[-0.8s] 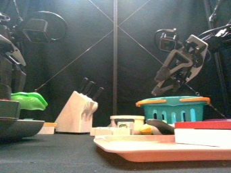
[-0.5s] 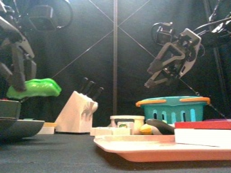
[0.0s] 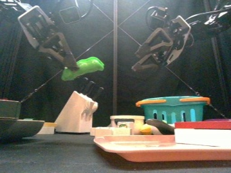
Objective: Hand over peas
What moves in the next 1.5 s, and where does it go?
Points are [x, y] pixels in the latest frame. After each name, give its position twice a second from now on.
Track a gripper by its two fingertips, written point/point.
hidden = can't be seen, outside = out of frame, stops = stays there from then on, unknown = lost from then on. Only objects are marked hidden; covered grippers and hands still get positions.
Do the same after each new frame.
green toy pea pod: [83, 68] [92, 68] [102, 67] [111, 67]
left gripper: [77, 70]/[74, 69] [87, 69]/[84, 68] [98, 68]/[94, 68] [109, 68]/[104, 68]
right gripper: [136, 55]/[132, 69] [128, 58]/[126, 69] [120, 61]/[120, 68] [112, 63]/[114, 67]

